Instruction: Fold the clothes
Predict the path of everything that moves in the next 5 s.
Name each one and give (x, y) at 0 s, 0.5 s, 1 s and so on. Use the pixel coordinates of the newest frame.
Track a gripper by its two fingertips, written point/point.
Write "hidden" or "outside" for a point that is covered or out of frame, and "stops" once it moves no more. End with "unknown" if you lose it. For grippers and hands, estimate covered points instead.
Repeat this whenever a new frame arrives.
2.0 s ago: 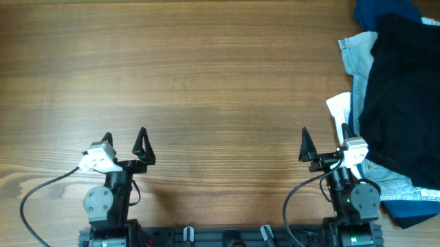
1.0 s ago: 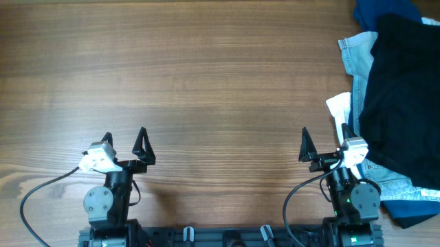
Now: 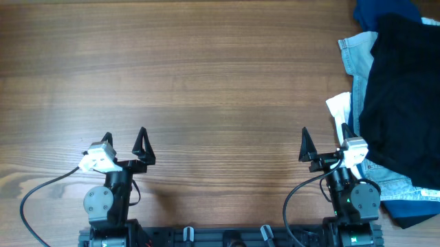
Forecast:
robot's left gripper: (111, 133)/(142, 129) (111, 133)/(142, 129) (111, 133)/(142, 129) (108, 130)/(140, 126) (92, 84)/(128, 73) (100, 68)/(135, 55) (106, 76)/(139, 62) (106, 76)/(139, 62) (106, 75)/(139, 62) (104, 62)/(136, 49) (68, 68)/(99, 47)
robot's right gripper: (305, 129)/(341, 124) (305, 129)/(341, 124) (306, 129)/(342, 124) (315, 121)/(357, 114) (314, 69)/(359, 54) (282, 69)/(313, 58) (347, 69)/(382, 81) (352, 100)/(373, 108) (367, 100)/(371, 102) (366, 86)/(366, 86) (258, 62)/(262, 61)

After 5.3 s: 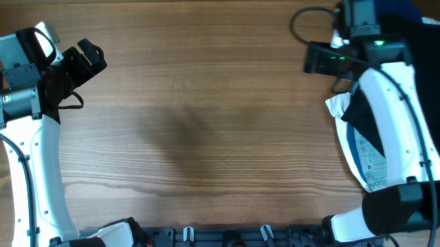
black shorts: (407, 102) (407, 102) (399, 101) (327, 91) (282, 104) (254, 112) (254, 112) (255, 112) (227, 93) (185, 66) (180, 69)
robot's left gripper: (70, 73)/(101, 51) (72, 76)/(102, 55) (72, 76)/(102, 55) (59, 67)/(89, 45) (47, 71)/(76, 47) (154, 55)/(185, 51) (160, 63)/(187, 60) (176, 65)/(186, 64) (175, 45)/(175, 45) (128, 1)/(128, 1) (121, 15)/(122, 14)
robot's right gripper: (311, 62)/(349, 68) (348, 86)/(383, 94) (360, 87)/(360, 88) (231, 75)/(232, 75) (173, 111)/(200, 97) (298, 50)/(333, 58) (304, 55)/(333, 61) (307, 57)/(329, 61) (307, 54)/(326, 58) (277, 65)/(295, 67) (252, 84)/(269, 82)

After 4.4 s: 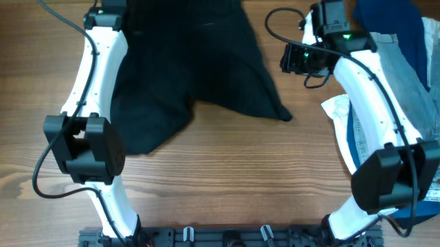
black shorts: (186, 65) (180, 69) (175, 72) (171, 75) (170, 80) (170, 80) (172, 82) stops
robot's left gripper: outside (121, 13)/(122, 13) (109, 23)/(135, 19) (73, 14)/(104, 4) (74, 13)/(105, 2) (74, 13)/(106, 2) (74, 13)/(106, 2) (74, 12)/(106, 1) (52, 21)/(88, 6) (58, 29)/(95, 13) (63, 38)/(100, 23)
robot's right gripper: (281, 64)/(299, 66) (256, 83)/(272, 82) (246, 90)/(256, 88) (232, 104)/(232, 104) (221, 137)/(223, 136) (196, 141)/(214, 128) (219, 92)/(239, 84) (222, 119)/(222, 119) (212, 134)/(218, 132) (250, 68)/(265, 68) (255, 76)/(257, 76)

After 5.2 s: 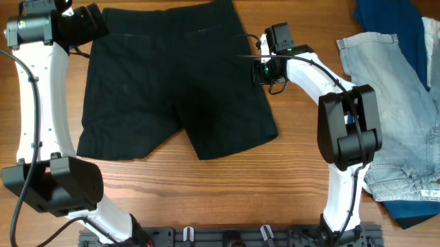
black shorts: (173, 83) (195, 83) (216, 82) (224, 83) (227, 84) (227, 84) (213, 90) (185, 102) (177, 105) (177, 105) (182, 103)
robot's left gripper: (63, 38)/(100, 23) (74, 42)/(108, 29) (98, 37)/(132, 27) (124, 27)/(158, 25) (136, 41)/(164, 40) (138, 52)/(162, 51) (143, 57)/(143, 57) (88, 109)/(95, 102) (72, 102)/(98, 81) (88, 62)/(119, 43) (107, 56)/(140, 42)
robot's right gripper: (256, 77)/(256, 77) (283, 82)/(283, 82) (302, 57)/(303, 57) (309, 49)/(335, 59) (295, 46)/(321, 52) (294, 47)/(316, 52) (295, 48)/(315, 52) (267, 55)/(286, 57) (226, 96)/(247, 93) (227, 130)/(247, 122) (238, 122)/(257, 118)

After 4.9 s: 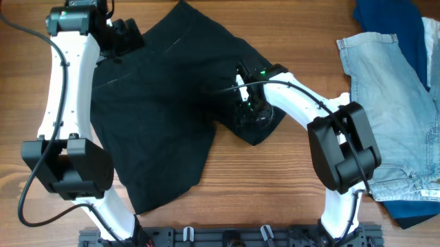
black shorts: (178, 104) (197, 97) (206, 95) (206, 95) (206, 95) (206, 95) (208, 94) (208, 94) (208, 94) (209, 94) (214, 93)
robot's left gripper: (104, 56)/(138, 42) (116, 54)/(150, 41) (129, 53)/(164, 42) (127, 54)/(162, 45) (117, 54)/(152, 45) (115, 55)/(150, 46) (115, 56)/(150, 47) (117, 59)/(153, 50) stops
robot's right gripper: (237, 125)/(256, 120) (262, 84)/(279, 85) (280, 49)/(301, 52) (264, 74)/(289, 76) (226, 138)/(250, 136) (241, 143)/(259, 142) (258, 136)/(258, 136) (282, 111)/(286, 112) (245, 134)/(262, 132) (247, 137)/(259, 136) (258, 132)/(258, 132)

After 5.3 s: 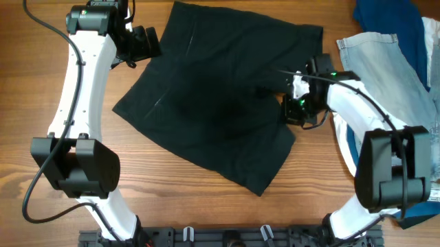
robot's right gripper: (279, 120)/(279, 120) (233, 137)/(240, 136) (224, 128)/(240, 126) (258, 111)/(278, 113) (240, 132)/(254, 131) (229, 151)/(242, 147) (241, 138)/(252, 137) (252, 141)/(263, 140) (258, 141)/(258, 141) (279, 130)/(281, 130) (300, 117)/(313, 119)

